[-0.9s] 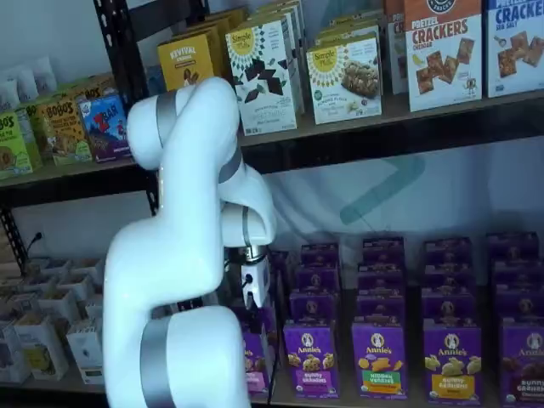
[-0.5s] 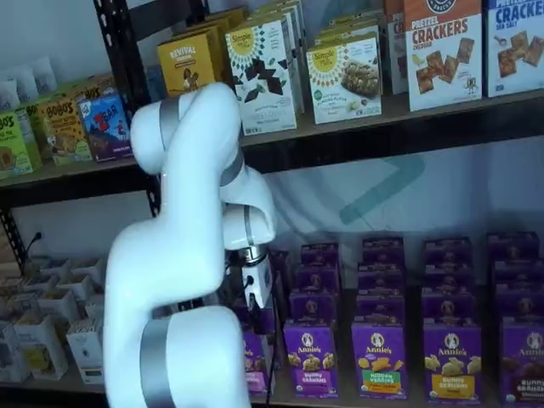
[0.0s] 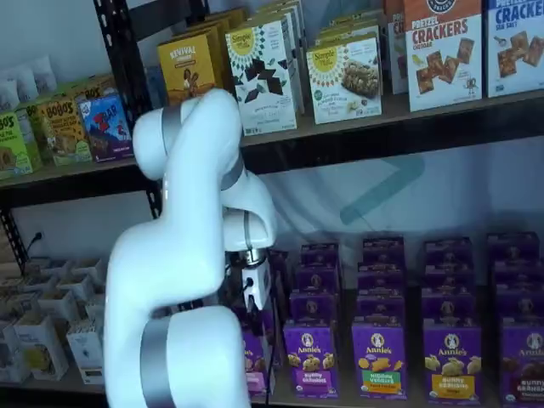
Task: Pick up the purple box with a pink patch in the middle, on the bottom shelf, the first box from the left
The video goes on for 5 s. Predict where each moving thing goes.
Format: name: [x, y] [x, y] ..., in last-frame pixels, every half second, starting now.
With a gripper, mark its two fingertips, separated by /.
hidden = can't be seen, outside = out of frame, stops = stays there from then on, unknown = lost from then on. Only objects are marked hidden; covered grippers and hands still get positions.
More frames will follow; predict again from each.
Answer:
gripper: [258, 332]/[267, 308] [254, 334]/[263, 310] [253, 335]/[261, 310] [249, 338]/[258, 314] [247, 342]/[256, 318] [247, 347]/[256, 323] [249, 352]/[258, 328] [250, 355]/[259, 330] [251, 353]/[258, 335] stops

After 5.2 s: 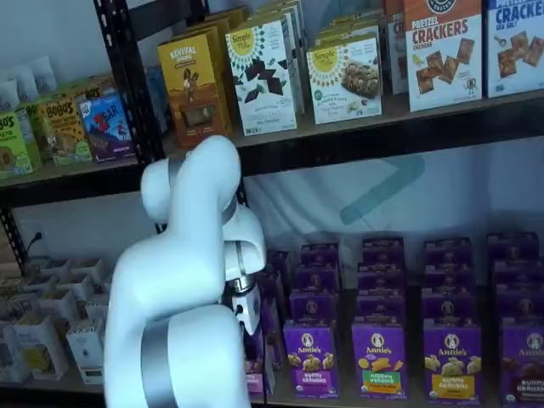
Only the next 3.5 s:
purple box with pink patch: [243, 360] [242, 361] [243, 363] [247, 367] [254, 369] [259, 369] [263, 368] [266, 368]
gripper: [252, 353]/[258, 337] [254, 352]/[259, 338] [255, 351]/[259, 340] [258, 352]/[262, 340] [260, 351]/[263, 340] [261, 348]/[264, 337] [262, 346]/[265, 335] [266, 341]/[269, 330]

